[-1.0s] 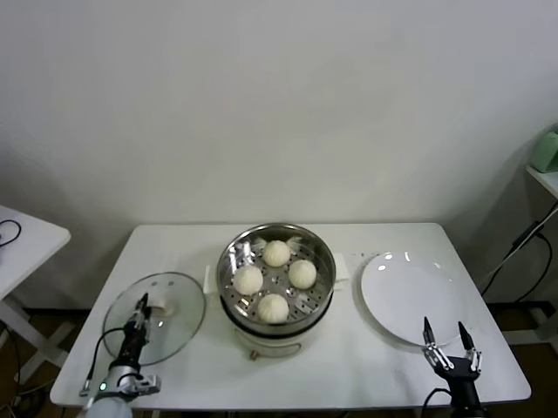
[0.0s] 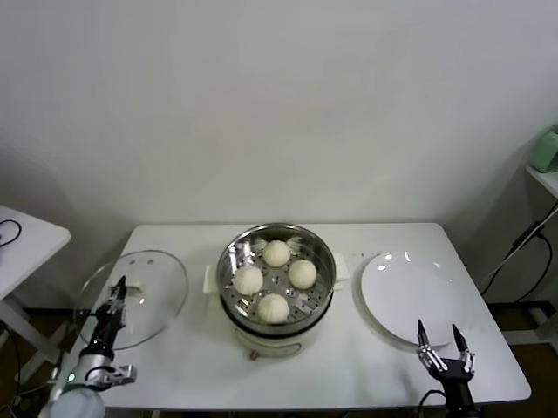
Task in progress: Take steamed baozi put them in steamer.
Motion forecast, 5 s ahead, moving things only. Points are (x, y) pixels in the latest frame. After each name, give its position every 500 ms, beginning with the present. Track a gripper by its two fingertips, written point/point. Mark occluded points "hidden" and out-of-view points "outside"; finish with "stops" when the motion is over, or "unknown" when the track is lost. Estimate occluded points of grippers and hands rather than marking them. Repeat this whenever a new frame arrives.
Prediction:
glass lid with white handle: (132, 299) (127, 281) (130, 266) (176, 268) (223, 270) (261, 269) (275, 268) (276, 271) stops
robot's left gripper: (124, 277)/(125, 278) (110, 248)/(111, 249) (115, 235)/(116, 237) (162, 238)/(164, 240) (218, 237)/(219, 239) (256, 234)/(256, 236) (272, 235)/(272, 237) (274, 241)/(275, 243) (272, 244)/(273, 246) (273, 241)/(274, 247) (270, 235)/(275, 255)
robot's right gripper: (451, 325)/(416, 321) (447, 326)/(413, 323) (442, 324)/(408, 322) (443, 326)/(409, 324) stops

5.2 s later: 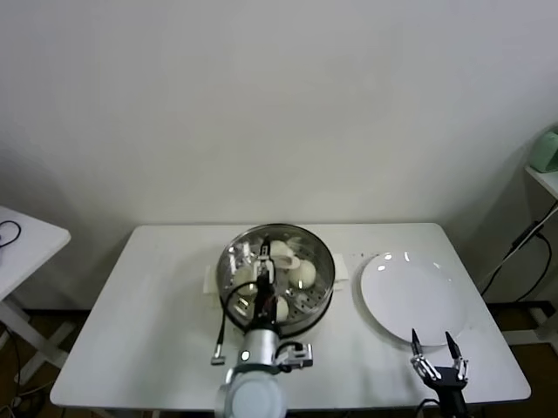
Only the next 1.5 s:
robot's left gripper: (267, 235)/(273, 259) (241, 238)/(256, 261) (179, 244)/(217, 261) (149, 278)/(188, 281)

